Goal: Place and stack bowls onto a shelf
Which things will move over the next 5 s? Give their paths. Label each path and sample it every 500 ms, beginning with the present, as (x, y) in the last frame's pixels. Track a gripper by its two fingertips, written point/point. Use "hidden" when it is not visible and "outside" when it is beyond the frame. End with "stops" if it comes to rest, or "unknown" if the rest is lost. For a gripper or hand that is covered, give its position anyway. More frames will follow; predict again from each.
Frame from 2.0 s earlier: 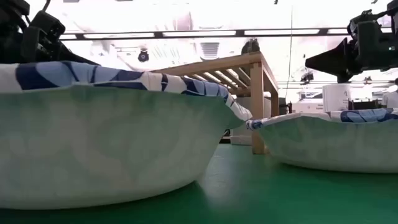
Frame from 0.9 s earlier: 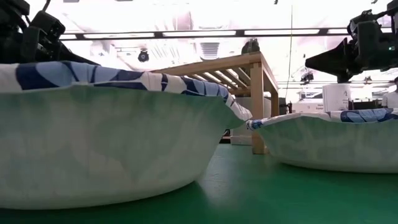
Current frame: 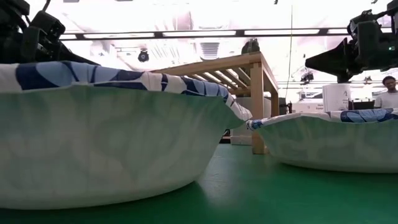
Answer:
robot's left gripper: (99, 67)/(99, 67) (100, 64)/(99, 64) (96, 19)/(96, 18) (103, 21)/(103, 20) (108, 29)/(108, 28) (103, 3)/(103, 2) outside outside stops
robot's right gripper: (306, 67)/(306, 69) (306, 67)/(306, 69) (305, 43)/(304, 48) (293, 33)/(294, 37) (307, 48)/(307, 51) (318, 56)/(317, 58) (330, 80)/(329, 78) (333, 102)/(331, 99) (333, 101)/(330, 99) (293, 57)/(291, 58) (313, 103)/(311, 102)

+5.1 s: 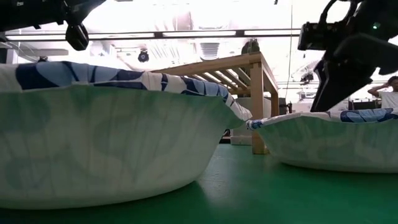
blue-patterned paper bowl: hidden hidden (317, 124) (317, 58) (282, 18) (230, 16) (199, 40) (168, 65) (166, 69) (164, 72) (164, 72)
robot's right gripper: (314, 108)/(312, 107) (317, 128)/(316, 126) (321, 104)/(321, 104) (318, 12)/(318, 12) outside (230, 3)/(230, 3) (186, 43)/(186, 43) (176, 52)/(176, 52) (178, 60)/(179, 56) (195, 24)/(198, 26) (264, 25)/(269, 28)

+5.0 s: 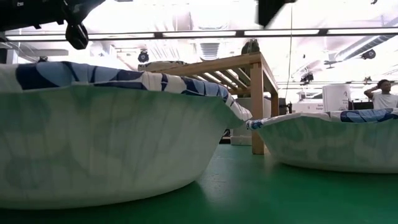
orange plastic bowl: hidden hidden hidden hidden hidden (327, 111) (282, 46) (243, 38) (231, 52) (229, 61) (228, 65)
robot's right gripper: (264, 25)/(269, 28) (294, 50)/(301, 51) (311, 94)/(319, 93) (306, 117)/(313, 116) (311, 125)/(313, 124) (311, 93)/(311, 93) (281, 26)/(281, 26) (241, 15)/(241, 15) (230, 46)/(230, 46) (229, 49)/(229, 49) (245, 10)/(246, 13)

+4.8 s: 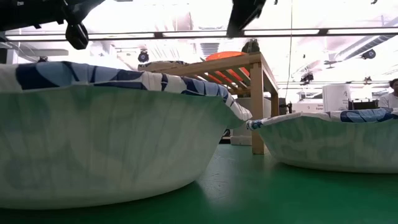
blue-patterned paper bowl: hidden hidden hidden hidden hidden hidden (147, 30) (166, 14) (168, 39) (160, 65) (160, 68)
robot's left gripper: outside outside (124, 29)/(124, 29) (111, 108)/(105, 106) (120, 135)/(110, 138) (107, 141)/(107, 141) (99, 32)/(99, 32) outside (152, 46)/(152, 46) (151, 58)/(151, 58) (153, 56)/(151, 54)
robot's right gripper: (233, 32)/(234, 33) outside outside/(272, 5) outside/(278, 4) stops

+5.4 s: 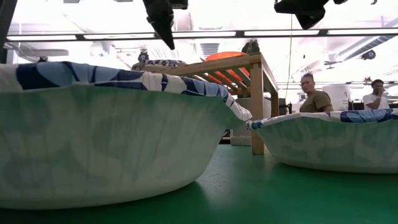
lime green plastic bowl: hidden hidden hidden hidden hidden hidden hidden (262, 14) (235, 36) (231, 47) (231, 48)
robot's left gripper: (174, 49)/(174, 48) (185, 30)/(185, 28) outside outside outside stops
robot's right gripper: outside/(278, 7) outside/(283, 5) (314, 30)/(315, 38) (369, 88)/(378, 86) (369, 115)/(382, 113) (384, 126)/(385, 125) (330, 40)/(330, 40) outside (234, 21)/(234, 21) (231, 28)/(233, 29) (226, 23)/(227, 23)

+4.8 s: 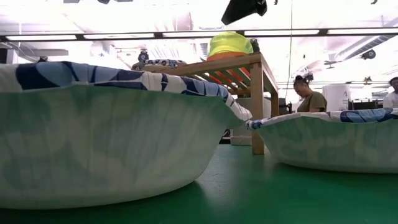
lime green plastic bowl: (231, 48) (231, 48) (230, 51) (230, 56) (229, 60) stops
robot's left gripper: outside outside outside outside (118, 39)/(119, 35) outside outside outside outside outside outside
robot's right gripper: (227, 19)/(229, 20) (223, 26)/(223, 26) (225, 31)/(225, 31) (225, 22)/(225, 22) (259, 11)/(259, 11) (283, 9)/(283, 9) stops

